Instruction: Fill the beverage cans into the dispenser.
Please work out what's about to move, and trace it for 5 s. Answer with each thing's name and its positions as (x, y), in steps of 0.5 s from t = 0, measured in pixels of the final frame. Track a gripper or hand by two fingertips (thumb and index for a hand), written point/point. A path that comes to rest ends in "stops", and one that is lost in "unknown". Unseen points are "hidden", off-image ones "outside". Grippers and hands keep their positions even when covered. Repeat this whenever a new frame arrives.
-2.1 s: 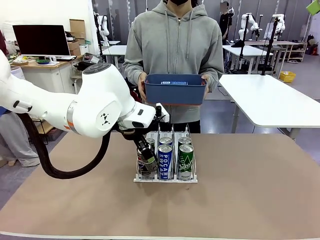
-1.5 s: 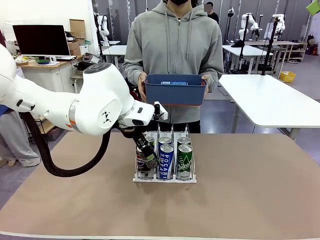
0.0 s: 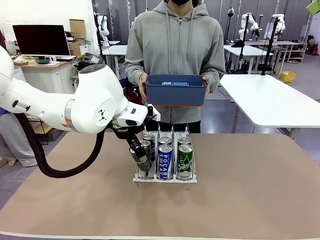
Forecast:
black beverage can: (141, 158) (142, 160) (143, 162) (144, 163) (145, 164) stops
robot's left gripper: (143, 159)/(138, 150) (145, 159)/(140, 151) (146, 162)/(141, 154) (147, 162)/(141, 154) (147, 162)/(142, 154) (148, 164)/(143, 156) (149, 166)/(141, 154) (151, 163)/(141, 151) (150, 161)/(140, 148) stops

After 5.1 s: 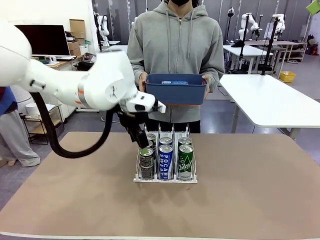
blue Pocari Sweat can: (175, 84) hidden hidden (169, 80) (170, 73) (170, 60) (159, 47) (139, 36) (127, 47) (116, 59) (115, 60)
hand on the left: (143, 80)/(146, 92) (157, 78)/(160, 85) (169, 76)/(171, 79) (167, 75)/(166, 80) (163, 72)/(168, 76) (164, 61)/(171, 65) (153, 50)/(159, 51) (135, 42)/(137, 42) (132, 51)/(125, 56) (128, 60)/(113, 70) (129, 60)/(113, 71)
hand on the right: (202, 76)/(207, 90) (202, 74)/(207, 88) (202, 73)/(207, 87) (201, 73)/(207, 87) (201, 73)/(207, 87) (202, 72)/(208, 87) (203, 73)/(209, 87) (205, 72)/(210, 86) (206, 71)/(210, 85) (206, 70)/(211, 84) (208, 72)/(213, 87)
robot's left gripper: (147, 155)/(137, 143) (116, 123)/(115, 111) (100, 74)/(100, 63) (94, 62)/(93, 52) (99, 51)/(93, 48) (98, 28)/(89, 26) (96, 22)/(88, 20) stops

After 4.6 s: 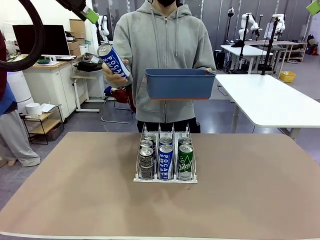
hand on the right: (206, 70)/(211, 84) (209, 73)/(213, 87) (210, 74)/(214, 89) stops
robot's left gripper: (97, 22)/(88, 19) (97, 22)/(88, 19) (96, 25)/(88, 21) (100, 38)/(90, 31) (109, 47)/(100, 39) (111, 49)/(102, 42) (111, 54)/(103, 47) (113, 54)/(104, 47) (112, 56)/(103, 50) (111, 55)/(110, 54) (110, 54)/(109, 53)

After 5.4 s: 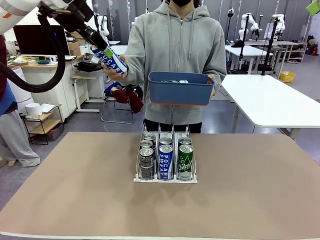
blue Pocari Sweat can: (110, 59) (110, 59) (110, 59) (110, 60) (110, 60) (110, 60) (110, 61) (113, 61) (123, 77) (125, 80) (129, 85)
hand on the left: (123, 57)/(108, 69) (123, 57)/(109, 69) (123, 57)/(109, 69) (126, 58)/(111, 78) (134, 62)/(120, 92) (142, 68)/(135, 92) (150, 74)/(150, 91) stops
robot's left gripper: (111, 56)/(105, 52) (111, 56)/(106, 52) (111, 56)/(106, 52) (112, 57)/(106, 53) (112, 57)/(106, 53) (112, 57)/(106, 53) (112, 57)/(106, 53) (114, 56)/(108, 53) (126, 72)/(118, 66) (129, 80)/(122, 73) (130, 81)/(123, 74)

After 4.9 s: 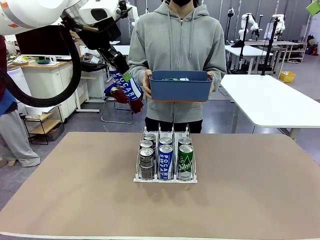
blue Pocari Sweat can: (126, 83) (143, 98) (158, 121) (159, 130) (160, 139) (162, 146) (164, 151) (166, 155) stops
blue Pocari Sweat can: (166, 162) (166, 162) (166, 162) (166, 162) (166, 162) (166, 162) (166, 162) (166, 162) (165, 161) (165, 158) (164, 155)
robot's left gripper: (129, 79)/(121, 72) (149, 95)/(143, 86) (159, 122)/(157, 108) (165, 137)/(160, 124) (164, 138)/(159, 126) (167, 151)/(162, 139) (170, 156)/(165, 145) (171, 157)/(166, 145) (169, 161)/(164, 150) (169, 160)/(163, 150) (168, 157)/(161, 147)

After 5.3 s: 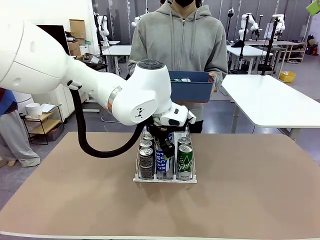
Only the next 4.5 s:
robot's left gripper: (167, 158)/(161, 148) (171, 162)/(165, 153) (170, 163)/(163, 154) (171, 158)/(161, 145) (173, 153)/(161, 137) (173, 153)/(161, 138) (173, 153)/(161, 138) (173, 153)/(161, 138) (163, 128)/(150, 113) (126, 69)/(112, 56)

